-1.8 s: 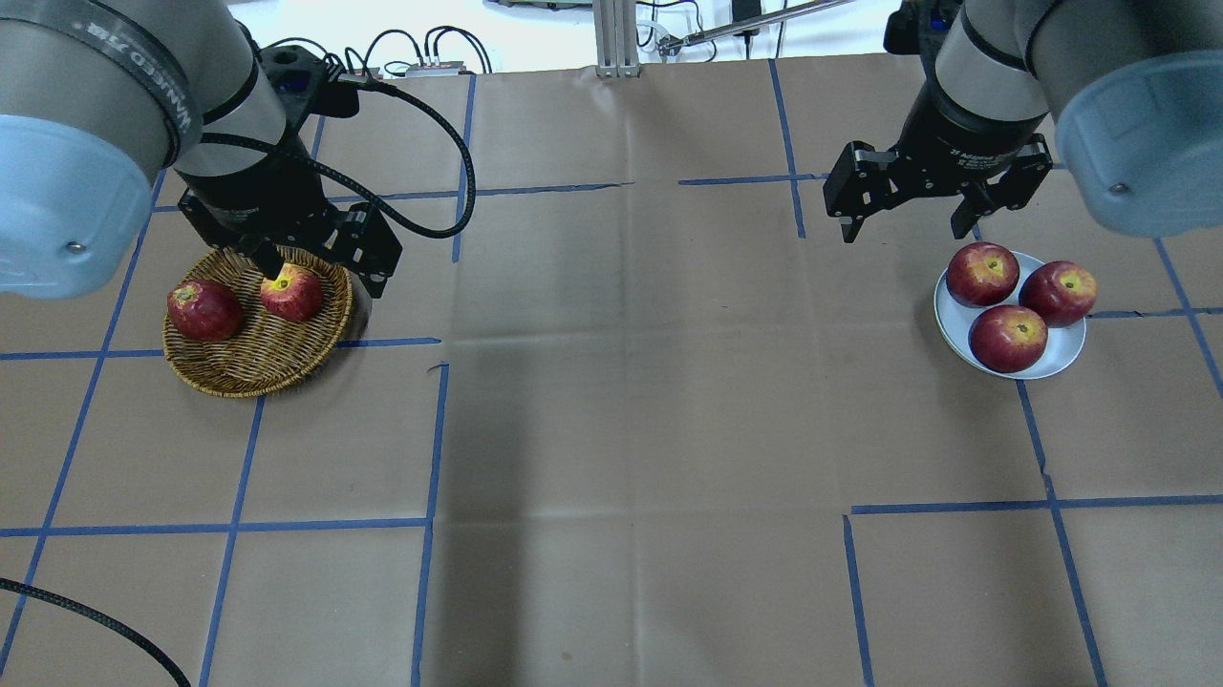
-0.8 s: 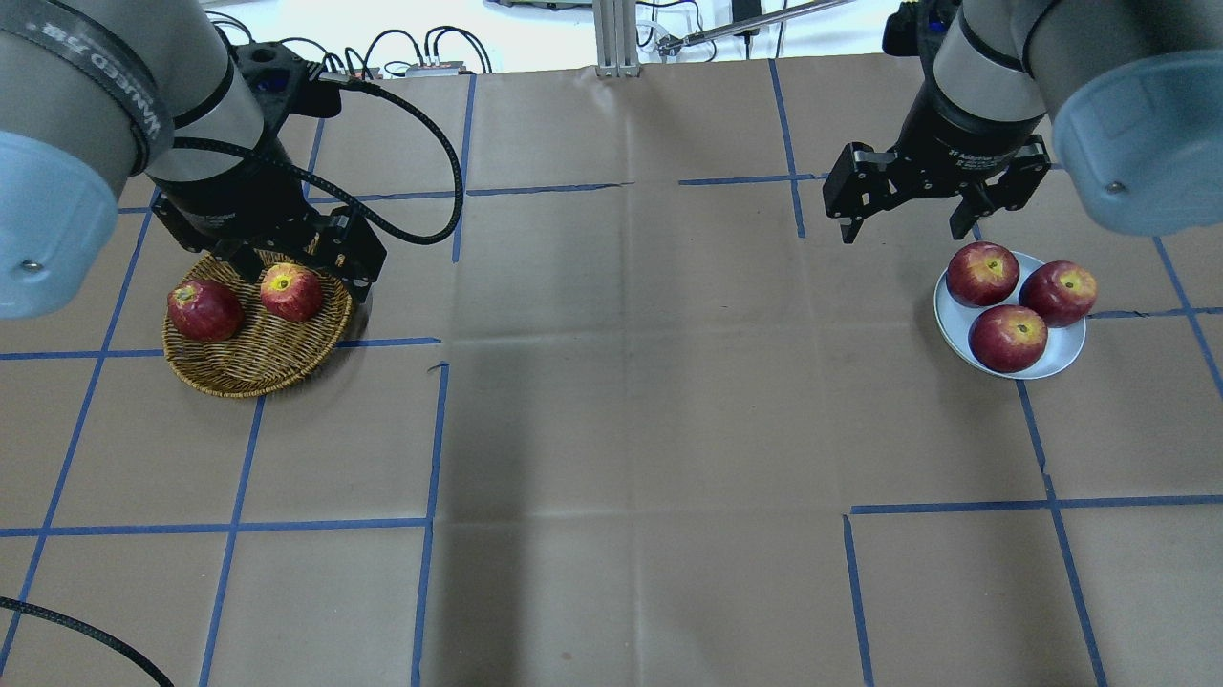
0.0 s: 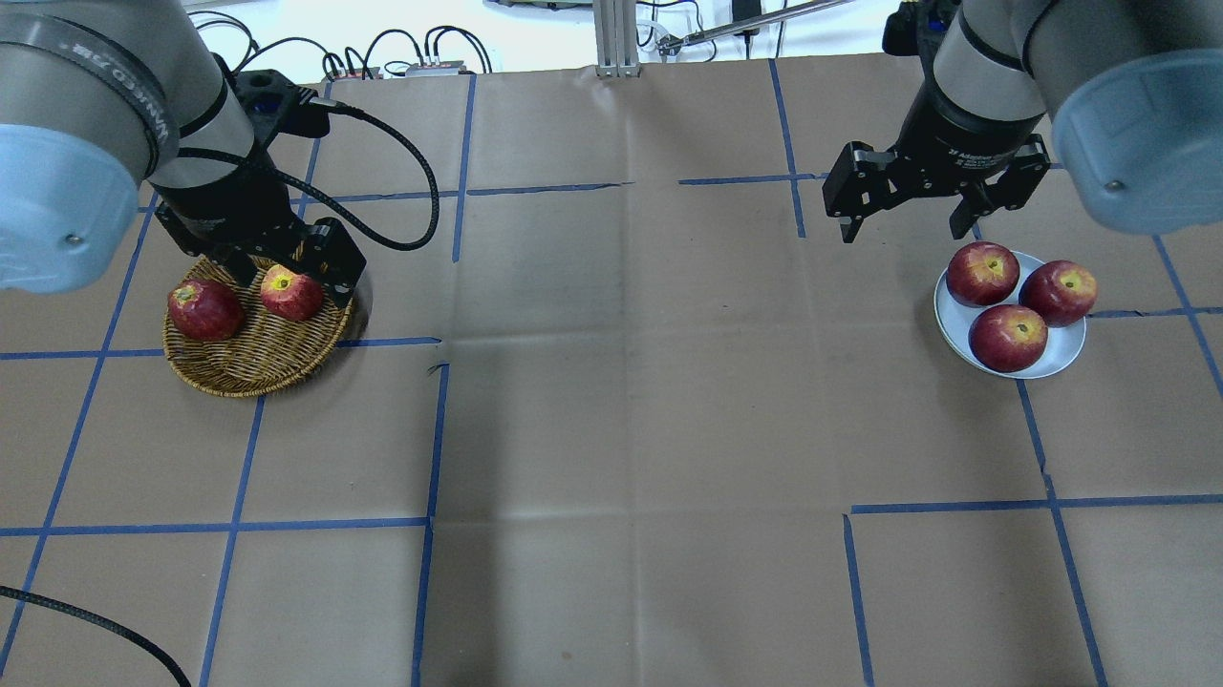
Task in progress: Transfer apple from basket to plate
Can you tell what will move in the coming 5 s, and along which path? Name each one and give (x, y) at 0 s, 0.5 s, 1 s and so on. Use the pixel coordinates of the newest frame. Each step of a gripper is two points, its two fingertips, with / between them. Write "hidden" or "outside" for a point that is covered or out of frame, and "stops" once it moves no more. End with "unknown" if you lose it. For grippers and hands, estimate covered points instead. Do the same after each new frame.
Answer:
red-yellow apple: (290, 292) (290, 292) (290, 292) (290, 292) (290, 292) (287, 292) (285, 277) (407, 282) (568, 292) (620, 298) (625, 298)
robot's left gripper: (249, 269)/(329, 289) (228, 264)/(294, 281) (244, 265)/(301, 283) (247, 271)/(303, 288) (262, 276)/(316, 292) (282, 283)/(318, 293) (294, 261)/(327, 269) (446, 264)/(483, 270) (577, 284)/(613, 290) (608, 290)/(642, 297) (603, 287)/(650, 297)

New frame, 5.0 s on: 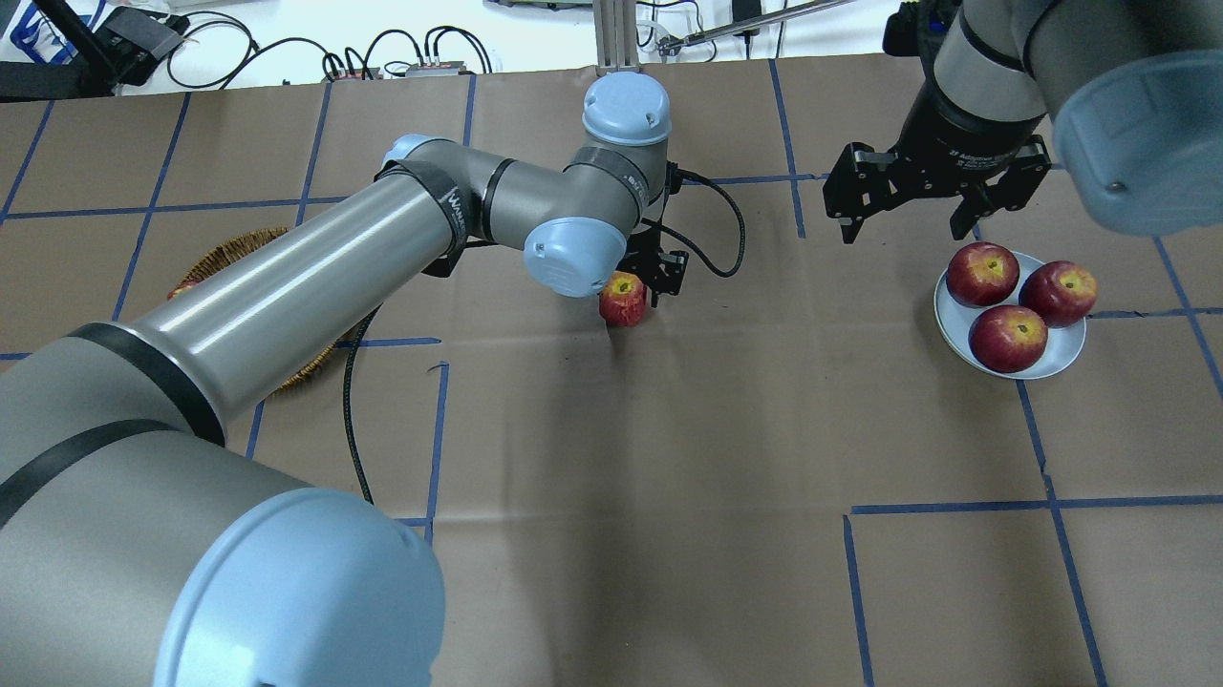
robot's left gripper: (605, 288)/(648, 298) (579, 246)/(648, 256) (474, 203)/(564, 211) (435, 219)/(533, 228) (431, 222)/(528, 237) (425, 243)/(521, 258) (393, 243)/(489, 255) (367, 240)/(466, 255) stops
robot's right gripper: (850, 233)/(951, 230) (850, 233)/(951, 230) (850, 233)/(951, 230) (847, 233)/(947, 230) (770, 231)/(864, 229) (682, 236)/(767, 234) (665, 251)/(746, 250) (602, 275)/(675, 274) (594, 291)/(661, 289) (598, 306)/(660, 303) (612, 296)/(648, 295)

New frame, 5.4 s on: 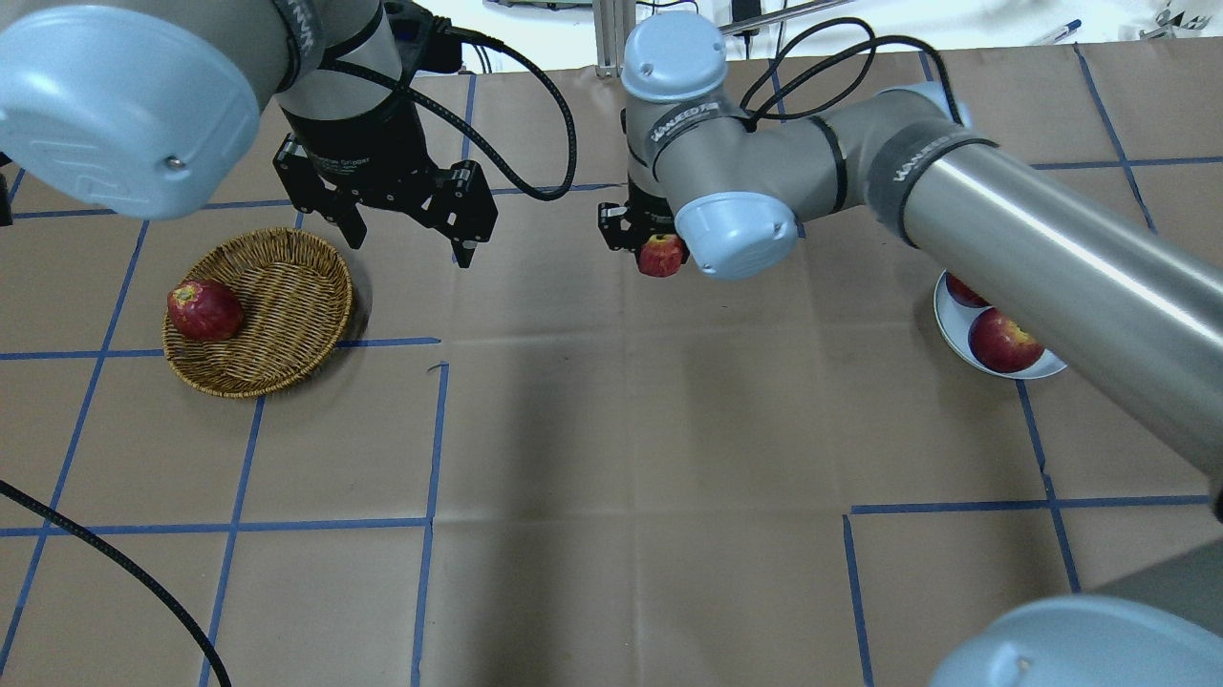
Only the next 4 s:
red-yellow apple: (661, 250) (871, 225) (1021, 252) (1055, 271) (1052, 277) (1045, 278) stops
robot's right gripper: (643, 258)/(682, 258) (841, 228)/(885, 222) (1018, 262)/(1060, 254) (1039, 278)/(1078, 269) (1033, 284)/(1071, 275) (1027, 278)/(1097, 261) (1014, 221)/(1091, 201) (931, 221)/(1027, 207) (850, 244)/(950, 232)

